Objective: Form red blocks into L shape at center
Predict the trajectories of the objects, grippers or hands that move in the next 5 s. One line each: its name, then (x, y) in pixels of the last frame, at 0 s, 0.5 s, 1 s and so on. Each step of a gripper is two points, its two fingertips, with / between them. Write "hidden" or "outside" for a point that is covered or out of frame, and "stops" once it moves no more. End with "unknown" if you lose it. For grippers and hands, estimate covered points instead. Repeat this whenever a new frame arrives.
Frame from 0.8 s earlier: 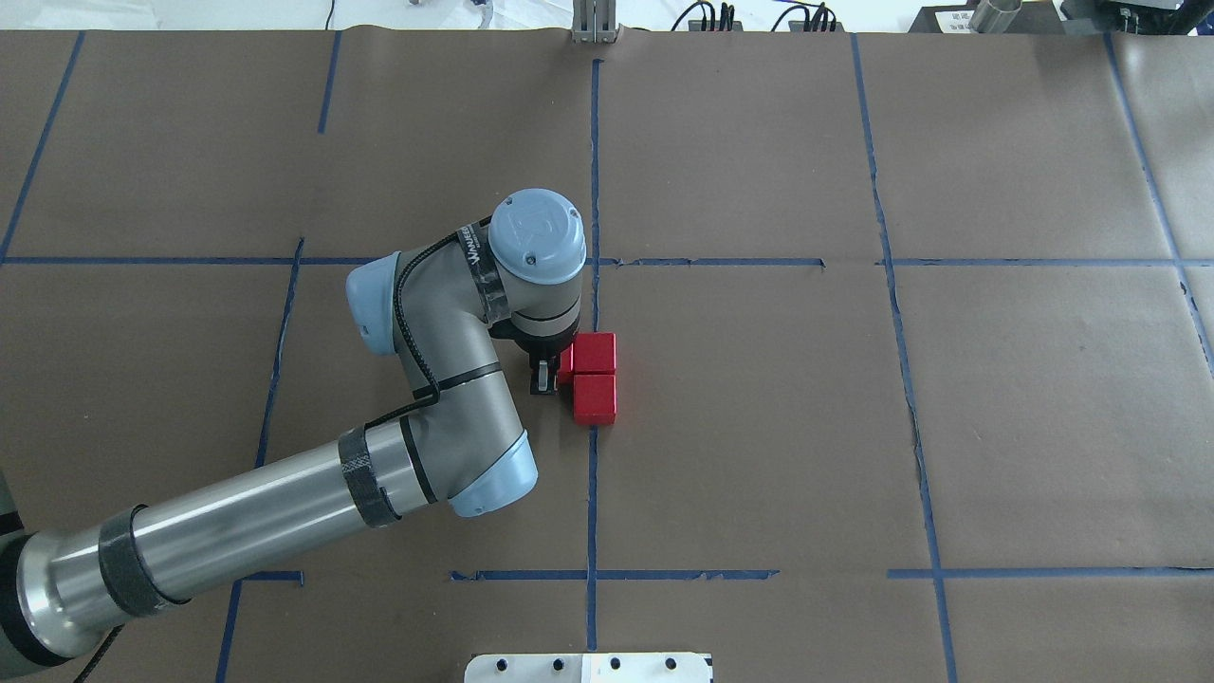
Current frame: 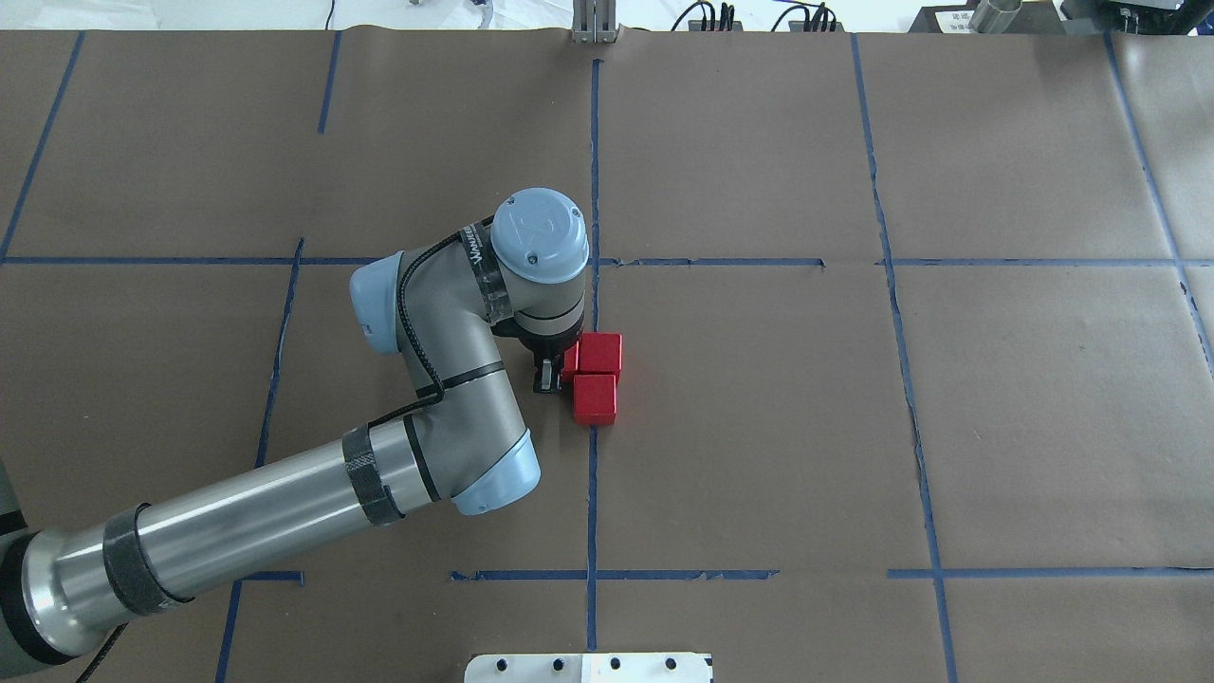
robot's left gripper: (552, 382)/(555, 345) (552, 385)/(557, 341) (549, 387)/(558, 323) (479, 371)/(512, 305) (313, 351)/(381, 305) (109, 299)/(194, 286) outside outside outside stops

